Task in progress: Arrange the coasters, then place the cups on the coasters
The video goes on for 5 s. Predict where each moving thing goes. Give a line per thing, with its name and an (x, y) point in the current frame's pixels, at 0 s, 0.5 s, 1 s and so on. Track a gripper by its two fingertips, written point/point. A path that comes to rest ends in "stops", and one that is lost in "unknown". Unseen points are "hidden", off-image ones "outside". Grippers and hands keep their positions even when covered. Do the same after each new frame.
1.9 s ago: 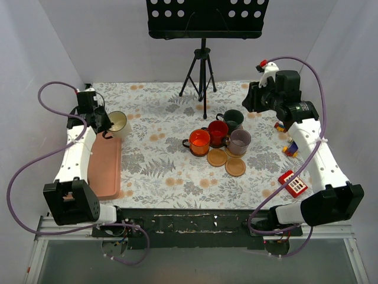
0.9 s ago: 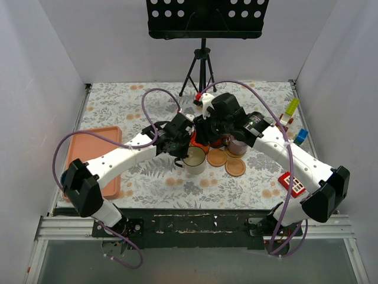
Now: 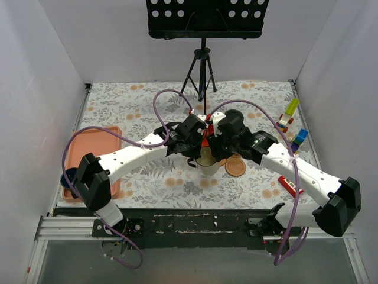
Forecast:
cream mug: (207, 161) (207, 160) (214, 158) (218, 154) (218, 156) (218, 156) (219, 156) (218, 155) (217, 153) stops
robot's left gripper: (198, 155)/(199, 156) (198, 155)/(199, 155) (189, 144)/(208, 148) (157, 116)/(177, 109) (155, 121)/(176, 117) stops
robot's right gripper: (213, 154)/(221, 148) (214, 151)/(214, 150) (222, 149)/(222, 149) (229, 148)/(229, 148) (226, 147)/(226, 147) (228, 146)/(228, 146) (225, 146)/(225, 146) (224, 144)/(224, 144) (224, 142)/(224, 142) stops

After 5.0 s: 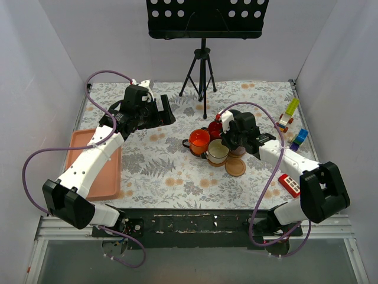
robot's right gripper: (223, 141)/(223, 141) (223, 142)/(223, 142) (223, 142)/(223, 142) (222, 143)/(225, 141) (220, 141)/(224, 137) (225, 136)/(230, 133) (235, 147)/(239, 146) (232, 150)/(236, 149) (231, 150)/(234, 149) (230, 151)/(233, 150) (233, 150)/(236, 149)

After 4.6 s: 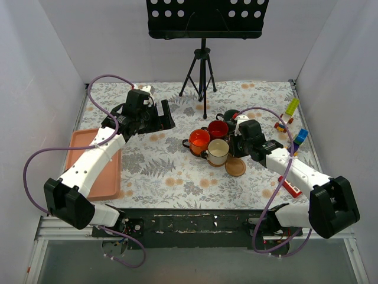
dark blue mug: hidden hidden hidden (71, 179) hidden (81, 176) (77, 165) (100, 143) (159, 140) hidden hidden
robot's left gripper: (154, 128)/(175, 124) (148, 127)/(169, 122) (102, 137)/(119, 122) (77, 172)/(87, 151) (72, 177)/(84, 157) (79, 173)/(88, 164) (83, 164)/(84, 163) (100, 127)/(101, 126) (169, 139)/(170, 139) (205, 173)/(206, 175) (213, 180)/(214, 182)
robot's right gripper: (230, 151)/(233, 150) (234, 150)/(238, 149) (239, 137)/(245, 136) (232, 125)/(238, 123) (227, 128)/(233, 126) (229, 131)/(234, 129) (230, 130)/(236, 128) (230, 128)/(237, 125) (226, 120)/(235, 115) (222, 124)/(229, 120) (207, 150)/(211, 144)

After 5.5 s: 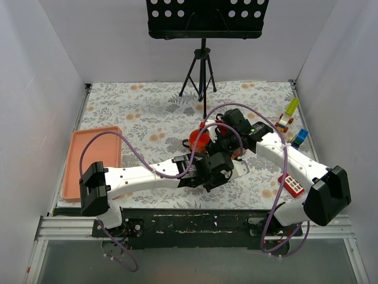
dark blue mug: hidden hidden hidden hidden (225, 169) (231, 171) (238, 172) (239, 176) (233, 180) (230, 183) (229, 183)
robot's left gripper: (215, 180)/(216, 181) (218, 178)/(218, 180) (217, 174)/(220, 182) (210, 162)/(227, 183) (180, 151)/(199, 162) (184, 158)/(201, 171) (181, 159)/(198, 172) (180, 160)/(197, 173) (182, 162)/(198, 175) (179, 162)/(196, 174) (177, 159)/(194, 169)
robot's right gripper: (210, 164)/(213, 157) (210, 164)/(211, 163) (211, 163)/(212, 161) (216, 155)/(217, 153) (223, 161)/(223, 159) (230, 163)/(230, 160) (237, 164)/(237, 162) (237, 167)/(237, 165) (230, 172)/(230, 170) (226, 175)/(226, 172) (225, 174)/(227, 165)

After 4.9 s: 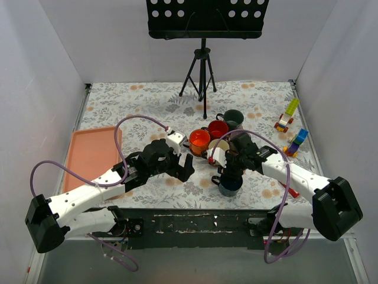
dark blue mug: (229, 183) (229, 182) (229, 182) (227, 183) (231, 183) (240, 167) (239, 165) (238, 163) stops
robot's left gripper: (177, 159)/(194, 170) (174, 159)/(193, 168) (158, 150)/(179, 153) (156, 151)/(177, 154) (155, 150)/(176, 153) (154, 150)/(175, 153) stops
robot's right gripper: (225, 176)/(226, 169) (226, 165)/(234, 156) (233, 170)/(243, 169) (234, 184)/(243, 184) (243, 184)/(243, 184) (254, 165)/(254, 165) (251, 161)/(251, 161) (249, 160)/(249, 160) stops

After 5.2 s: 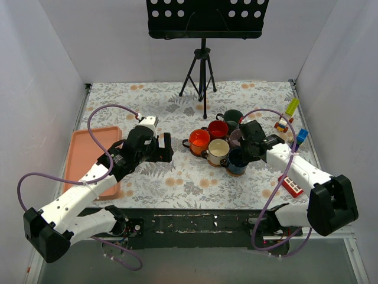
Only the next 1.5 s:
robot's left gripper: (151, 150)/(173, 152) (151, 150)/(173, 151) (139, 146)/(160, 143) (113, 118)/(134, 107)
robot's right gripper: (247, 158)/(249, 158) (245, 157)/(252, 156) (256, 143)/(267, 142) (279, 118)/(291, 120)

